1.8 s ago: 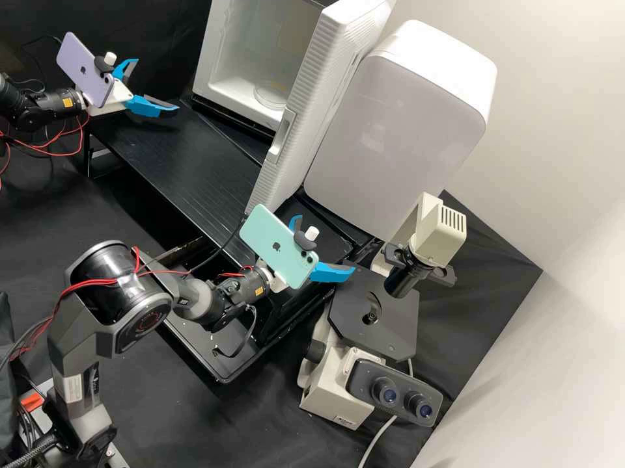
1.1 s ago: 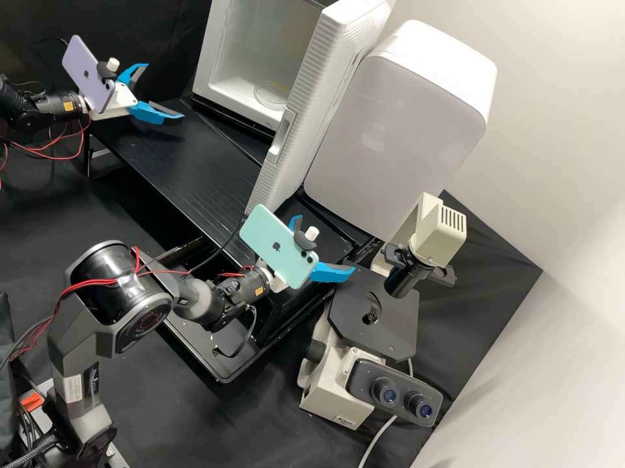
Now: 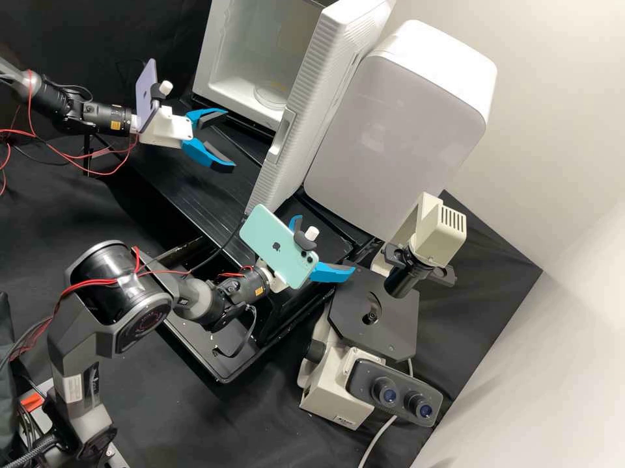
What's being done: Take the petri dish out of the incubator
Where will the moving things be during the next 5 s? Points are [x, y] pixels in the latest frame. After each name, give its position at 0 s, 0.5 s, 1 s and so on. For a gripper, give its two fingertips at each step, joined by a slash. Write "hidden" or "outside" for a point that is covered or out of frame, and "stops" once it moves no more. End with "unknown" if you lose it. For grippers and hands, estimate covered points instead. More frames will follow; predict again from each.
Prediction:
robot's left gripper: [225, 166]/[217, 117] [242, 138]/[218, 94] [254, 134]/[227, 93] [270, 127]/[238, 89] [277, 112]/[239, 76] [275, 113]/[232, 75] [275, 116]/[232, 78] [280, 118]/[237, 82] [273, 107]/[254, 91] [275, 104]/[256, 89] [277, 104]/[258, 89]

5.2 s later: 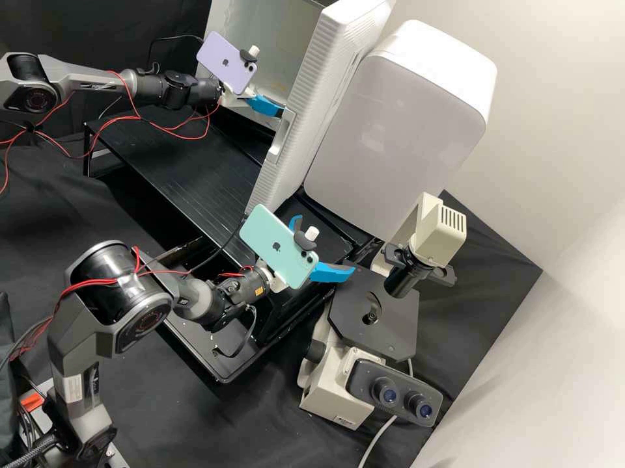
clear petri dish: [273, 97] [273, 97] [273, 97] [273, 97] [273, 97] [274, 97] [276, 97] [274, 95] [267, 95] [249, 107] [226, 128]
robot's left gripper: [277, 104]/[258, 89] [277, 105]/[258, 89] [278, 106]/[259, 91] [278, 106]/[259, 91] [279, 107]/[260, 91] [281, 109]/[263, 93] [281, 109]/[263, 92] [277, 108]/[259, 91] [271, 104]/[256, 85] [252, 114]/[240, 93] [222, 141]/[216, 117]

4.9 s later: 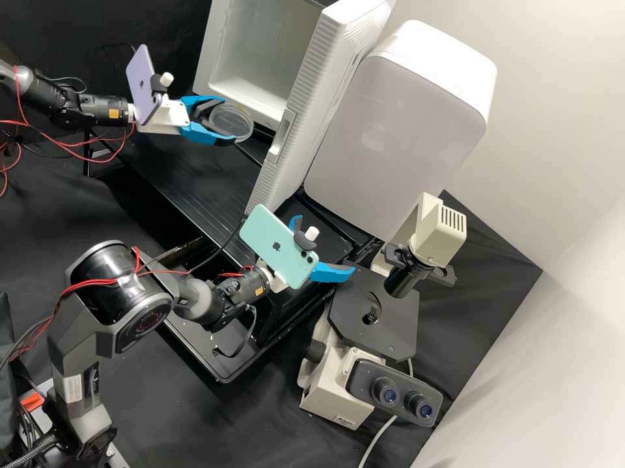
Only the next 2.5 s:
clear petri dish: [230, 122] [210, 150] [199, 167] [199, 167] [196, 172] [196, 172]
robot's left gripper: [228, 134]/[219, 110] [204, 162]/[200, 138] [193, 175]/[189, 153] [189, 187]/[180, 140] [190, 186]/[180, 141] [188, 187]/[182, 132]

